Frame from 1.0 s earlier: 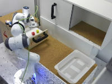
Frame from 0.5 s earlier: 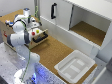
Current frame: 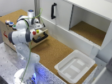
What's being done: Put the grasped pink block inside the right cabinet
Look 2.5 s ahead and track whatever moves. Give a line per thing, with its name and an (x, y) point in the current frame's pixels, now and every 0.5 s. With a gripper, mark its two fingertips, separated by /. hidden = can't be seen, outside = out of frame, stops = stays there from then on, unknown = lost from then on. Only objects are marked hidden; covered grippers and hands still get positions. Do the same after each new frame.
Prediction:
pink block: (34, 33) (35, 33) (34, 33) (36, 30) (40, 29) (45, 31)
gripper: (36, 29)/(30, 31) (37, 30)/(31, 31) (36, 30)/(32, 31) (36, 28)/(34, 28) (41, 25)/(39, 25) (48, 30)/(46, 29)

